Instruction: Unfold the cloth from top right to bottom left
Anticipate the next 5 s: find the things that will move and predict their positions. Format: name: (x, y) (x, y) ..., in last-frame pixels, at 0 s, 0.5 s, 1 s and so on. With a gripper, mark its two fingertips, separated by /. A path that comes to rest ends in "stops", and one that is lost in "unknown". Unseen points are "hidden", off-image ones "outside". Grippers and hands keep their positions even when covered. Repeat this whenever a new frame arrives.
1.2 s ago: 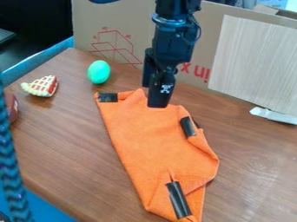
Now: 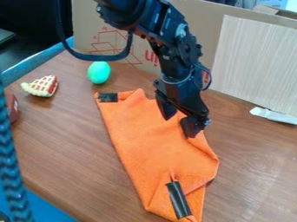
orange cloth with black tape: (159, 149) (159, 149) (159, 149) (159, 149) (159, 149) (163, 148) (166, 148) (167, 148) (168, 149) (167, 150) (160, 147)
black robot gripper: (168, 120)/(190, 137) (169, 118)/(197, 129) (170, 116)/(203, 121) (172, 123)/(203, 128) (174, 130)/(204, 134) (183, 129)/(198, 133) (192, 131)/(198, 132) (188, 125)/(194, 126) (160, 122)/(166, 124) (127, 120)/(134, 122) (102, 114)/(108, 116)

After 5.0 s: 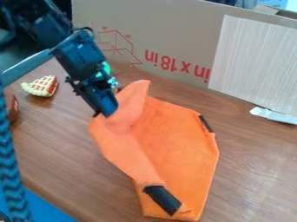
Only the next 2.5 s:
orange cloth with black tape: (160, 147) (142, 149) (130, 152) (119, 155) (111, 160) (111, 169)
black robot gripper: (102, 114)/(108, 116) (74, 114)/(80, 117) (56, 118)/(63, 121) (39, 122)/(47, 125) (24, 123)/(36, 126) (13, 121)/(34, 125)

